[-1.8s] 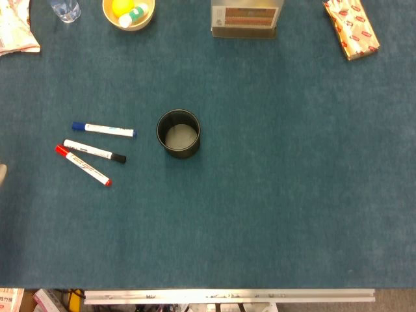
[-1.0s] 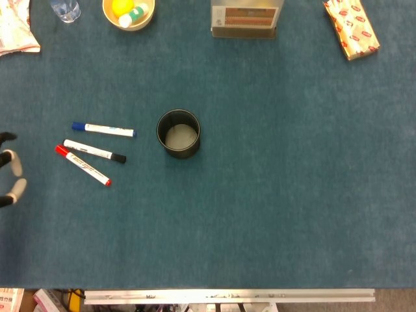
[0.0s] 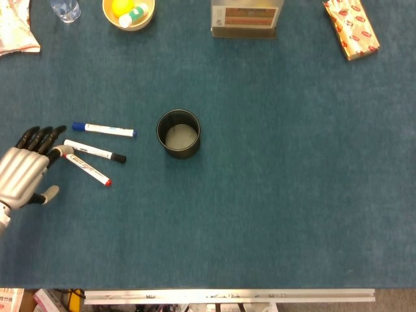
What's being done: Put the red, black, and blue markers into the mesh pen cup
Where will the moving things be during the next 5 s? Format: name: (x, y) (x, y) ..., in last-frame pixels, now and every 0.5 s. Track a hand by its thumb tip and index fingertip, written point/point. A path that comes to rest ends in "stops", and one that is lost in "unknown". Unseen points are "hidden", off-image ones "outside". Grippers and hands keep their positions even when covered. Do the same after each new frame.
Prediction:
red marker: (83, 166) (83, 166) (83, 166) (83, 166) (83, 166) (83, 166) (82, 168) (81, 169) (85, 166) (99, 151) (110, 129)
five-fingered robot hand: (57, 187)/(72, 152) (74, 187)/(87, 165) (82, 184)/(96, 163) (84, 182)/(98, 163) (84, 180)/(96, 163) (84, 179)/(94, 165) (85, 178)/(92, 168) (86, 177)/(90, 170) (90, 174)/(94, 166) (102, 159)/(106, 150) (112, 137)/(115, 126)

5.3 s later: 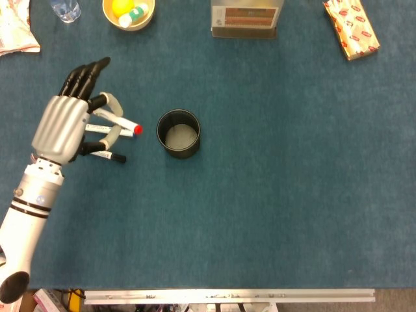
red marker: (114, 118) (110, 99) (122, 106) (142, 109) (155, 112) (167, 116) (178, 124) (192, 136) stops
five-fingered robot hand: (118, 127)/(120, 115) (114, 104)/(113, 92) (125, 109)/(124, 96) (144, 110)/(142, 98) (156, 114)/(155, 102) (171, 120)/(171, 109) (179, 125)/(179, 113) (187, 150)/(177, 89) (162, 149)/(158, 97) (128, 150)/(134, 115) (94, 161)/(104, 132)

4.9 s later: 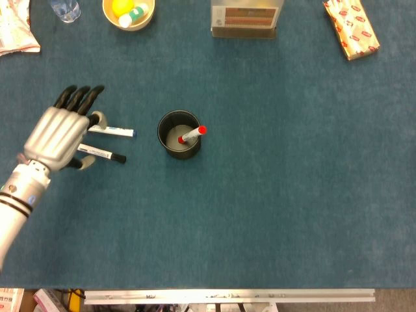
black marker: (95, 151) (95, 151) (95, 151) (95, 151) (94, 151) (92, 152) (91, 155) (96, 153) (104, 130) (121, 105) (137, 99)
five-fingered robot hand: (94, 157)/(103, 127) (94, 175)/(106, 149) (106, 170)/(117, 148) (105, 162)/(113, 150) (104, 162)/(111, 151) (102, 162)/(107, 152) (101, 163)/(105, 155) (108, 161)/(110, 154) (113, 138)/(116, 129) (132, 113)/(132, 102) (146, 104)/(145, 93)

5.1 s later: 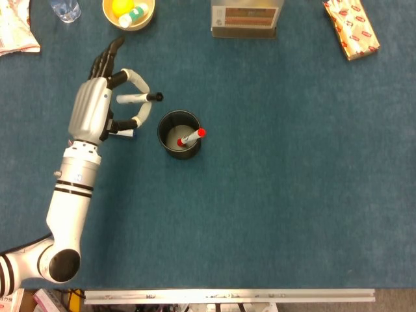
black marker: (140, 98) (159, 105) (168, 104) (174, 101) (184, 112) (189, 121) (185, 126) stops
five-fingered robot hand: (148, 103)/(147, 92) (166, 109)/(164, 97) (174, 107)/(174, 96) (180, 103)/(179, 92) (190, 114)/(188, 102) (195, 121)/(194, 102) (191, 124)/(190, 87) (177, 126)/(173, 81) (127, 124)/(132, 97) (110, 141)/(118, 119) (116, 144)/(123, 124)

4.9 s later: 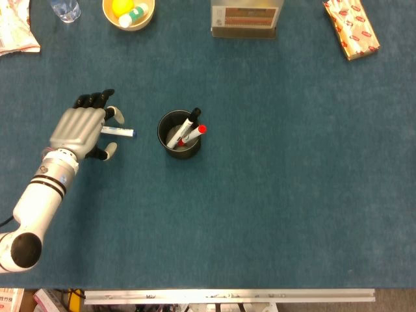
five-fingered robot hand: (115, 144)/(122, 123) (118, 145)/(124, 127) (115, 143)/(122, 126) (114, 142)/(121, 125) (111, 140)/(117, 126) (108, 140)/(114, 128) (106, 140)/(110, 129) (105, 140)/(109, 130) (103, 139)/(106, 132) (103, 137)/(106, 130) (109, 130)/(112, 123)

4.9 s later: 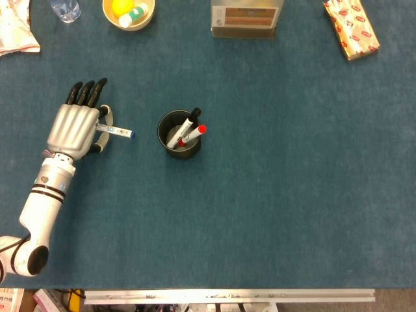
blue marker: (103, 127) (115, 115) (132, 106) (151, 102) (169, 100) (180, 97) (176, 100) (177, 108) (173, 110) (179, 114) (176, 116)
five-fingered robot hand: (107, 133)/(110, 125) (118, 121)/(121, 112) (135, 111)/(137, 102) (152, 107)/(154, 97) (170, 105)/(170, 94) (181, 101)/(181, 90) (176, 104)/(176, 93) (178, 111)/(177, 100) (174, 113)/(174, 102) (180, 118)/(180, 107) (177, 119)/(176, 108)

